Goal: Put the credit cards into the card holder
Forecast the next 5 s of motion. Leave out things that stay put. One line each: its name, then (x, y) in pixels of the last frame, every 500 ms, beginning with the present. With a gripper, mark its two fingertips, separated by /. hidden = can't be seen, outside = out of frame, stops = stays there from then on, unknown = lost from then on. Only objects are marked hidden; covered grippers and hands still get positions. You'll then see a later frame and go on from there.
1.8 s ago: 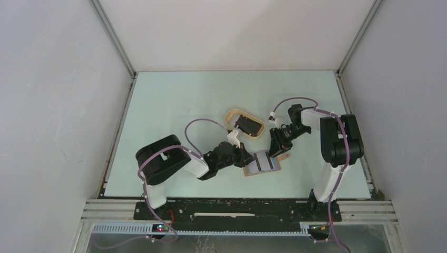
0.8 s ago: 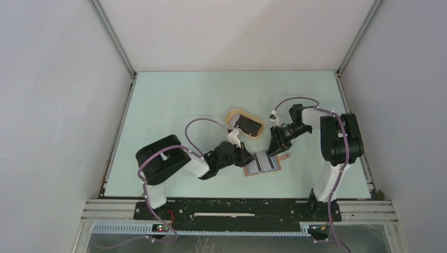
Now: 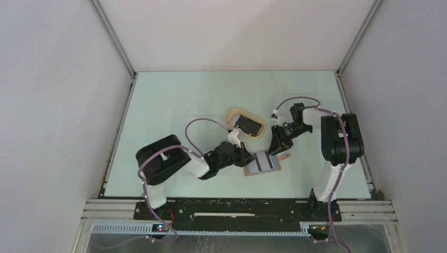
robot's left gripper: (254, 157)/(254, 157) (254, 157)/(254, 157) (252, 159)/(255, 160) (252, 158)/(258, 159) (253, 158)/(258, 159) (252, 160)/(257, 161) (252, 163)/(252, 163) (245, 158)/(249, 158) (235, 146)/(241, 149) (216, 133)/(232, 141) (223, 153)/(236, 155)
robot's right gripper: (268, 154)/(272, 154) (266, 152)/(268, 153) (264, 153)/(264, 153) (260, 154)/(261, 155) (258, 155)/(258, 156) (257, 157)/(258, 157) (258, 157)/(258, 157) (261, 147)/(262, 147) (263, 137)/(266, 126) (274, 131)/(281, 119) (272, 145)/(278, 136)

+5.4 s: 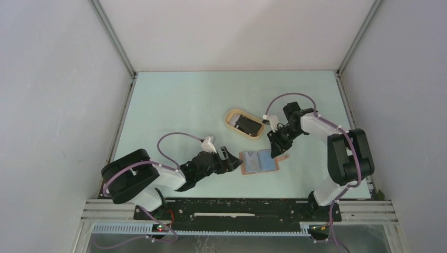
brown leather card holder: (259, 161) (260, 161) (260, 161) (265, 162) (270, 162) stops
robot's left gripper: (230, 163)/(241, 160) (238, 160)/(250, 156) (241, 160)/(252, 156) (249, 158)/(254, 156) (259, 157)/(263, 155) (266, 154)/(271, 153) (266, 156)/(269, 156) stops
robot's right gripper: (272, 157)/(274, 155) (274, 160)/(275, 160) (275, 161)/(275, 160) (276, 162)/(277, 161) (276, 162)/(277, 161) (279, 151)/(281, 149) (285, 149)/(288, 147) (289, 152)/(292, 151) (288, 154)/(289, 154) (288, 155)/(288, 155) (286, 151)/(286, 151)

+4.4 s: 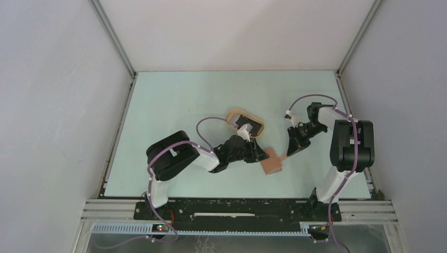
robot's right gripper: (288, 155)/(289, 154) (287, 152)/(287, 152) (280, 150)/(280, 150) (277, 148)/(277, 148) (273, 151)/(273, 151) (272, 152)/(272, 152) (271, 154)/(271, 154) stops

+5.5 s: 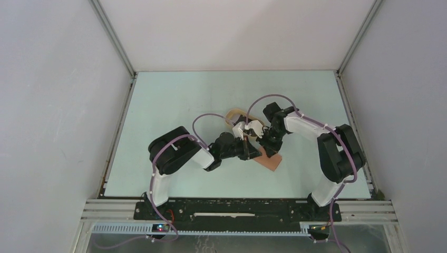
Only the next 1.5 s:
robot's left gripper: (262, 154)/(262, 154) (247, 150)/(251, 151) (207, 125)/(222, 135) (190, 132)/(205, 143)
robot's right gripper: (269, 157)/(269, 157) (273, 147)/(276, 139) (301, 128)/(320, 113) (302, 125)/(323, 115)

